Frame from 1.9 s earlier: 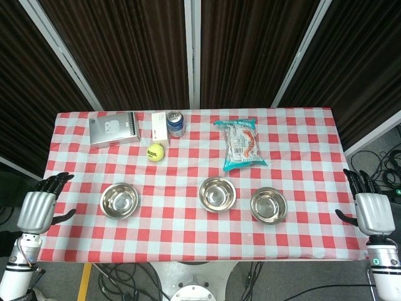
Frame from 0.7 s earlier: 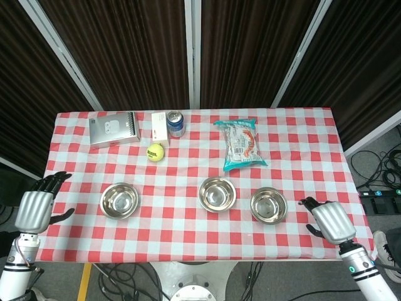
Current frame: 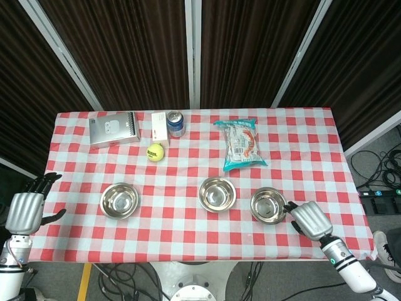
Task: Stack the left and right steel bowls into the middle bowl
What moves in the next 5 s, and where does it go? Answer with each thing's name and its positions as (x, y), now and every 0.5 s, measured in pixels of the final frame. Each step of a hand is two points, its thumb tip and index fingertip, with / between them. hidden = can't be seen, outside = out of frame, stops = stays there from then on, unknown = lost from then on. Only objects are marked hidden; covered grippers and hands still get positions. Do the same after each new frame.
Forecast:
steel bowl: (269, 206) (269, 206) (269, 206) (269, 206) (273, 199) (270, 191) (238, 181) (222, 186) (216, 194) stops
left robot hand: (65, 210)/(62, 176) (61, 209)/(58, 174) (58, 209)/(54, 174) (60, 209)/(57, 174) (61, 209)/(58, 174) (60, 208)/(56, 174) (60, 210)/(56, 175) (57, 210)/(53, 175) (56, 209)/(53, 174) (68, 211)/(68, 176) (92, 225)/(99, 192)
right robot hand: (292, 223)/(284, 211) (288, 230)/(277, 211) (285, 226)/(273, 208) (280, 221)/(268, 203) (278, 217)/(269, 202) (275, 211)/(264, 198) (244, 201)/(233, 187) (229, 205)/(219, 189) (236, 205)/(217, 185) (294, 193)/(284, 157) (316, 195)/(314, 153)

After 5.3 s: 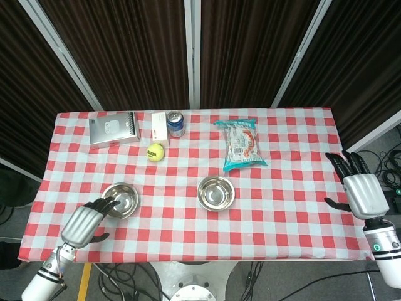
steel bowl: (120, 201) (120, 201) (120, 201) (120, 201) (120, 201) (119, 197) (122, 194) (129, 190) (154, 186) (180, 187) (193, 187)
left robot hand: (108, 235)/(120, 203) (109, 227)/(118, 202) (107, 226)/(116, 204) (109, 223)/(117, 204) (110, 219)/(118, 203) (113, 214)/(119, 202) (116, 211)/(122, 199) (124, 209)/(130, 197) (148, 206)/(156, 194) (173, 206)/(181, 195) (188, 206)/(195, 195)
right robot hand: (325, 199)/(326, 154) (326, 198)/(327, 153) (325, 197)/(326, 153) (327, 198)/(329, 153) (329, 199)/(331, 154) (331, 200)/(333, 155) (332, 199)/(335, 155) (335, 197)/(340, 152) (342, 189)/(355, 143) (346, 184)/(362, 137) (349, 180)/(368, 131)

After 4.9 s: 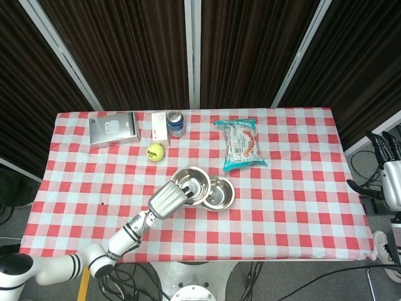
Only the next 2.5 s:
steel bowl: (190, 186) (201, 191) (210, 194) (215, 195) stops
left robot hand: (185, 204)/(193, 194) (195, 210)/(203, 200) (204, 213)/(212, 202) (203, 209)/(212, 197) (188, 196)/(201, 180) (117, 185)/(123, 157)
right robot hand: (347, 181)/(366, 132) (353, 177)/(375, 127) (358, 176)/(383, 126) (362, 175)/(388, 125) (359, 175)/(384, 125) (341, 189)/(356, 142)

